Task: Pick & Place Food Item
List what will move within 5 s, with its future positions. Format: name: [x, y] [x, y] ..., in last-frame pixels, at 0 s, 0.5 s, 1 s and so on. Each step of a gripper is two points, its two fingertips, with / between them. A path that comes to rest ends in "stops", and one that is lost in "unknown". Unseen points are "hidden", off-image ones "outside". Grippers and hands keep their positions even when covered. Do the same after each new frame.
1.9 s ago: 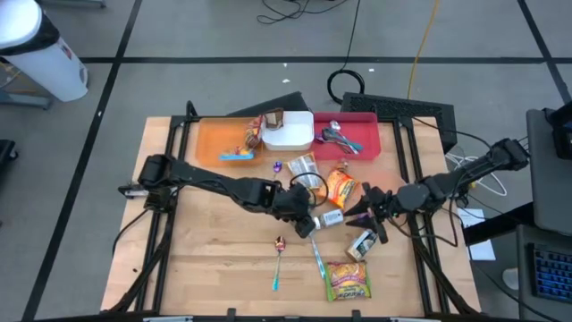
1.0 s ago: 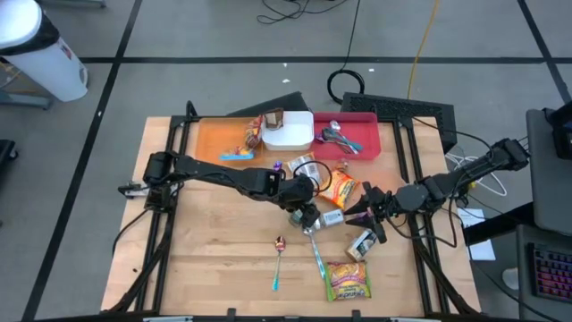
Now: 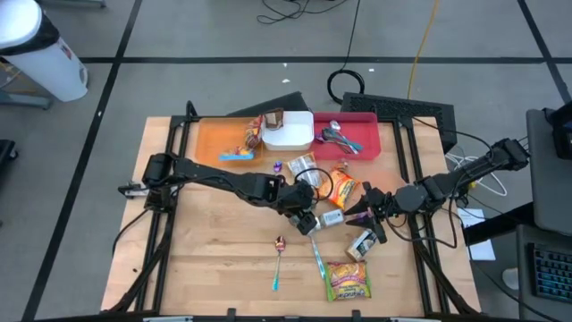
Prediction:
robot's left gripper: [304, 205]/[315, 220] [311, 203]/[322, 216] [304, 202]/[318, 218] [296, 205]/[311, 221] [292, 212]/[307, 227] [301, 215]/[315, 230] [297, 210]/[313, 224] [295, 215]/[310, 228] [289, 214]/[306, 226] [290, 214]/[302, 223] [292, 215]/[301, 222]

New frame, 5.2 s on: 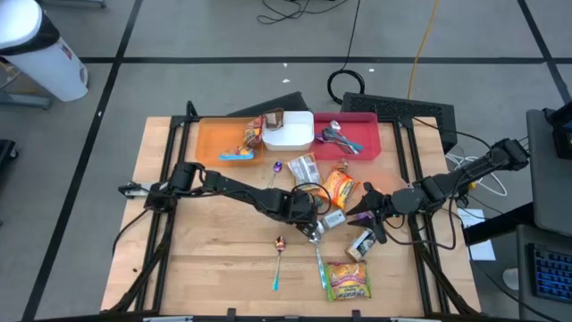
green spice bottle: [312, 210] [311, 211] [311, 208] [310, 192] [304, 189] [301, 185] [302, 178] stops
robot's left gripper: [292, 217]/[302, 223] [292, 224]/[300, 232] [296, 212]/[303, 221] [296, 192]/[301, 202] [289, 191]/[290, 202] [286, 184]/[287, 195] [289, 177]/[291, 188] [291, 174]/[293, 185] [290, 175]/[292, 186] [289, 174]/[291, 187] [289, 170]/[292, 188]
robot's right gripper: [347, 223]/[346, 215] [347, 223]/[346, 216] [345, 221]/[343, 214] [342, 190]/[339, 183] [319, 171]/[317, 159] [300, 182]/[300, 167] [302, 183]/[303, 167] [303, 183]/[303, 168] [303, 181]/[304, 171] stops

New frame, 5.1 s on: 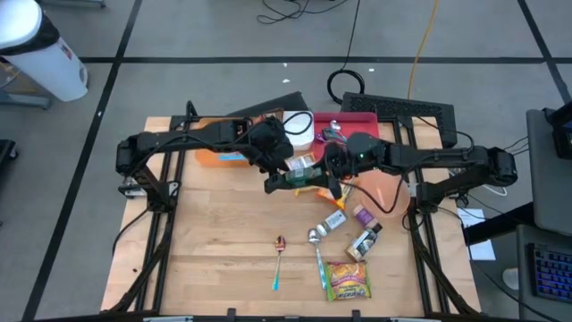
green spice bottle: [304, 175] [309, 169] [309, 167] [310, 164] [310, 163] [311, 160] [312, 153] [314, 149] [315, 146] [316, 144] [316, 140]
robot's left gripper: [288, 170]/[292, 188] [291, 150]/[294, 164] [298, 149]/[300, 166] [300, 161]/[303, 178] [300, 166]/[302, 175] [300, 162]/[301, 172] [305, 155]/[307, 165] [305, 151]/[307, 161] [306, 150]/[308, 159] [307, 146]/[309, 161] [301, 118]/[304, 134]
robot's right gripper: [306, 182]/[306, 172] [309, 172]/[309, 165] [310, 171]/[309, 163] [309, 171]/[308, 163] [308, 171]/[308, 163] [314, 165]/[312, 155] [314, 159]/[312, 148] [315, 154]/[312, 146] [315, 151]/[313, 144] [317, 150]/[314, 143] [319, 142]/[317, 135]

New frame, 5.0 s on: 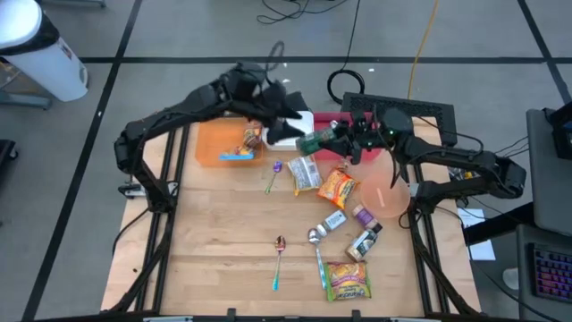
green spice bottle: [316, 140] [304, 124] [290, 118] [284, 113] [292, 110] [306, 115] [306, 116] stops
robot's left gripper: [301, 118]/[304, 134] [270, 78]/[272, 95] [252, 85]/[254, 101] [252, 85]/[255, 101] [251, 82]/[256, 98] [249, 80]/[254, 99] [253, 91]/[257, 107] stops
robot's right gripper: [319, 142]/[317, 135] [309, 126]/[309, 119] [286, 120]/[288, 113] [282, 118]/[284, 110] [286, 117]/[288, 108] [303, 121]/[305, 113] [303, 120]/[304, 111] [303, 123]/[304, 114] stops

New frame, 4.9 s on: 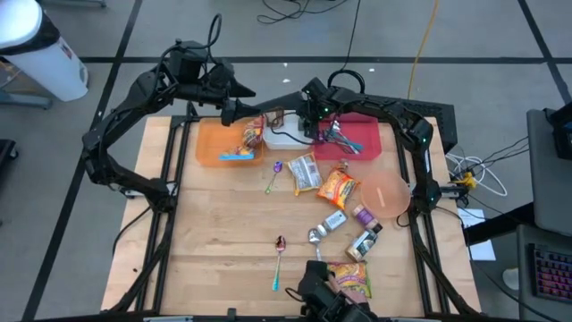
robot's left gripper: [255, 94]/[259, 110] [255, 94]/[259, 110] [255, 90]/[261, 105] [244, 116]/[250, 131] [255, 150]/[263, 165] [266, 191]/[271, 207] [275, 215]/[278, 233] [287, 215]/[296, 225] [291, 192]/[302, 200] [286, 163]/[300, 170] [280, 158]/[294, 165]
robot's right gripper: [303, 127]/[305, 116] [302, 116]/[304, 104] [291, 101]/[295, 91] [273, 127]/[276, 118] [275, 156]/[275, 145] [307, 165]/[308, 156] [309, 186]/[312, 177] [310, 183]/[312, 173] [328, 164]/[329, 153] stops

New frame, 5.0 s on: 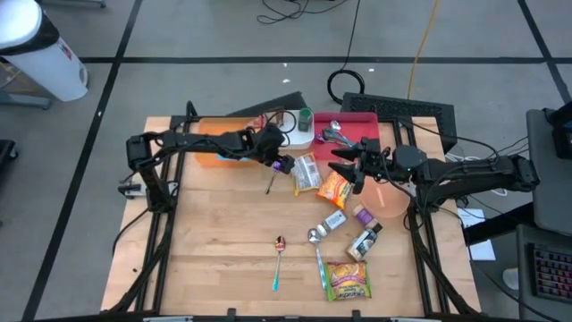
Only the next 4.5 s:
white and yellow snack packet: [305, 174] [305, 174] [305, 174] [306, 174] [307, 175] [307, 176] [306, 179] [303, 183] [300, 188] [297, 192]
robot's left gripper: [280, 158]/[294, 165] [283, 162]/[297, 170] [288, 166]/[301, 173] [291, 164]/[302, 170] [295, 170]/[301, 174] [299, 176]/[300, 176] [302, 179]/[302, 179] [299, 175]/[299, 175] [295, 183]/[295, 183] [291, 191]/[291, 191]
robot's right gripper: [328, 163]/[331, 152] [328, 161]/[331, 150] [328, 162]/[331, 151] [328, 163]/[331, 152] [328, 163]/[331, 153] [328, 164]/[331, 153] [328, 163]/[331, 153] [328, 176]/[328, 165] [321, 175]/[320, 165] [310, 180]/[309, 169]

